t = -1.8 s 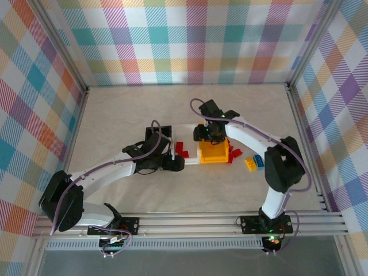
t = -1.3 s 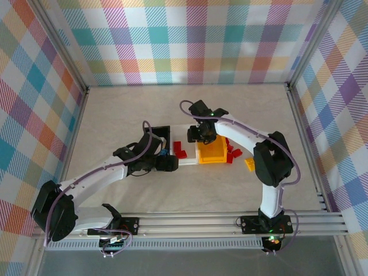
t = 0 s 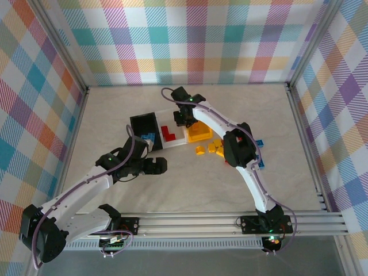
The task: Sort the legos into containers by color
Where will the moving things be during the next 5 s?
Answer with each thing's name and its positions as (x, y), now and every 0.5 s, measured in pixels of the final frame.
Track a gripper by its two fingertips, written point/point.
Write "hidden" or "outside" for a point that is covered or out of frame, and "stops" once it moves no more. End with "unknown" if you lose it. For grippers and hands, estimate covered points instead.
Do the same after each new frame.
small yellow lego brick: (200, 150) (200, 150) (200, 150) hidden hidden hidden hidden hidden hidden (191, 120) (191, 120)
red lego brick: (229, 158) (229, 158) (229, 158) (229, 158) (229, 158) (229, 158) (229, 158) (229, 158) (229, 158) (229, 158) (223, 163)
robot's left gripper: (146, 166)/(164, 165) (145, 167)/(163, 166) (151, 167)/(168, 166) (154, 164)/(172, 163) (151, 162)/(168, 161) (149, 165)/(166, 163) (148, 165)/(166, 164) (148, 165)/(166, 164) (146, 165)/(164, 163) (154, 168)/(171, 166) (156, 168)/(173, 168)
robot's right gripper: (180, 123)/(184, 123) (172, 122)/(182, 120) (189, 122)/(201, 120) (196, 159)/(208, 156) (193, 154)/(204, 151) (194, 153)/(204, 151) (194, 152)/(203, 150) (193, 133)/(201, 131) (192, 127)/(204, 125) (220, 158)/(234, 157) (214, 154)/(227, 152)

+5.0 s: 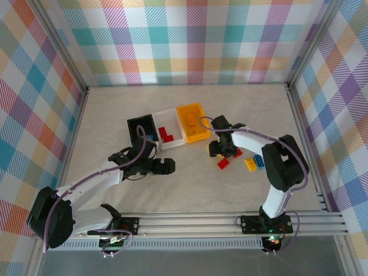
long yellow lego brick: (220, 152) (220, 152) (212, 143) (204, 134) (197, 127) stops
red lego brick: (223, 163) (221, 164) (221, 164) (221, 164) (221, 164) (222, 164) (222, 164) (223, 164) hidden hidden (149, 143)
robot's left gripper: (156, 168)/(173, 168) (155, 168)/(173, 167) (155, 168)/(172, 167) (153, 168)/(171, 167) (173, 168)/(190, 173) (211, 166)/(226, 176) (217, 164)/(226, 171) (210, 167)/(214, 171) (168, 141)/(175, 143) (148, 137)/(156, 137) (145, 136)/(151, 136)
robot's right gripper: (214, 154)/(227, 152) (214, 153)/(224, 151) (211, 147)/(222, 146) (191, 122)/(205, 121) (214, 130)/(231, 132) (241, 138)/(257, 145) (239, 146)/(253, 152) (235, 152)/(246, 158) (233, 147)/(243, 151) (235, 149)/(242, 152) (233, 146)/(240, 149)

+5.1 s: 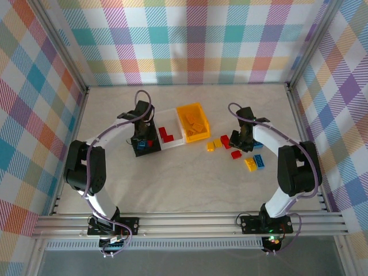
red lego brick: (149, 143) (150, 142) (149, 142) (148, 135) (165, 128) (171, 128) stops
red lego brick: (236, 155) (236, 155) (236, 155) (236, 155) (236, 155) hidden hidden hidden (238, 145) stops
red lego brick: (225, 139) (225, 139) (225, 139) hidden (225, 139) (224, 139) (224, 139) (224, 137) (223, 133) (223, 131) hidden
red lego brick: (228, 145) (228, 145) (228, 145) (228, 145) (228, 145) (228, 145) (228, 144) (228, 141) (228, 136) (229, 134) hidden
robot's left gripper: (145, 136)/(152, 136) (145, 138)/(153, 138) (148, 138)/(151, 137) (147, 130)/(150, 130) (169, 121)/(171, 121) (169, 126)/(178, 125) (165, 119)/(175, 117) (161, 126)/(173, 124) (159, 130)/(171, 129) (158, 134)/(170, 132) (157, 134)/(169, 133)
robot's right gripper: (232, 146)/(239, 148) (228, 144)/(235, 146) (226, 143)/(233, 145) (224, 143)/(231, 145) (212, 134)/(220, 136) (229, 150)/(241, 154) (230, 152)/(242, 154) (231, 152)/(243, 154) (233, 141)/(245, 143) (233, 141)/(242, 143) (230, 139)/(239, 141)

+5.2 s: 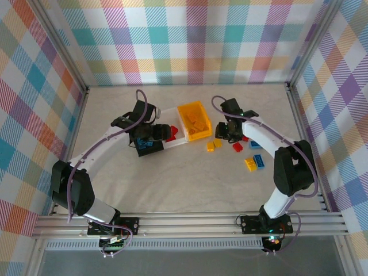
red lego brick: (237, 147) (237, 147) (238, 148) (231, 143) (217, 135) (204, 128) (176, 124) (179, 133) stops
robot's left gripper: (157, 136)/(169, 134) (155, 138)/(168, 137) (155, 140)/(168, 139) (156, 140)/(169, 139) (156, 141)/(169, 140) (155, 142)/(168, 141) (150, 143)/(163, 142) (152, 145)/(166, 144) (164, 152)/(177, 152) stops
robot's right gripper: (220, 135)/(230, 137) (233, 142)/(245, 144) (231, 145)/(242, 146) (235, 146)/(242, 146) (232, 147)/(238, 148) (200, 123)/(206, 123) (171, 119)/(178, 119) (181, 123)/(190, 123) (222, 130)/(235, 130) (238, 132)/(251, 133) (239, 135)/(250, 137)

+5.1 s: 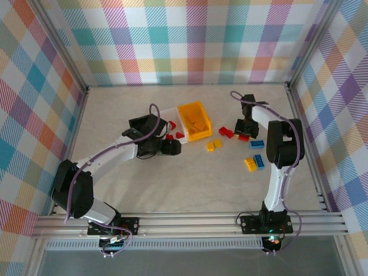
red lego brick: (229, 134) (229, 134) (229, 134) hidden (229, 134) (230, 134) (232, 133) (233, 132) (212, 126) (177, 122) (172, 127)
red lego brick: (244, 137) (224, 131) (178, 119) (172, 129) (173, 131) (173, 131) (173, 131) (173, 131) (173, 131) (173, 132) (174, 134)
robot's left gripper: (164, 150)/(178, 150) (163, 149)/(177, 149) (141, 146)/(156, 144) (137, 148)/(152, 145) (144, 149)/(158, 146) (144, 149)/(159, 146) (144, 150)/(159, 147) (144, 150)/(159, 147) (144, 150)/(158, 147) (139, 147)/(154, 143) (142, 151)/(157, 148)
robot's right gripper: (239, 135)/(249, 137) (235, 130)/(243, 131) (173, 117)/(182, 116) (171, 122)/(183, 120) (228, 130)/(242, 130) (228, 133)/(239, 133) (228, 131)/(237, 131) (231, 131)/(237, 131) (213, 120)/(219, 120) (169, 121)/(176, 121) (182, 120)/(193, 119)

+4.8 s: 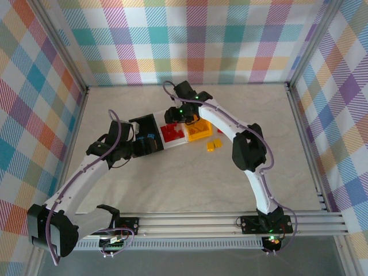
small yellow lego brick: (217, 143) (217, 143) (217, 143) (217, 143) (217, 143) (217, 143) (217, 143) hidden hidden hidden (216, 133)
red lego brick: (221, 129) (221, 129) (221, 129) (222, 128) (224, 127) (199, 128) (168, 130) stops
robot's left gripper: (138, 149)/(153, 146) (157, 156)/(172, 155) (161, 156)/(177, 157) (160, 155)/(176, 156) (159, 155)/(175, 155) (142, 148)/(159, 146) (139, 153)/(156, 151) (158, 159)/(174, 159) (169, 159)/(185, 160) stops
robot's right gripper: (168, 121)/(178, 120) (218, 126)/(231, 127) (217, 127)/(229, 128) (218, 127)/(228, 128) (222, 128)/(227, 129) (188, 115)/(194, 114) (165, 126)/(174, 125) (204, 135)/(216, 134) (217, 148)/(228, 148) (218, 140)/(229, 141) (216, 137)/(228, 138)

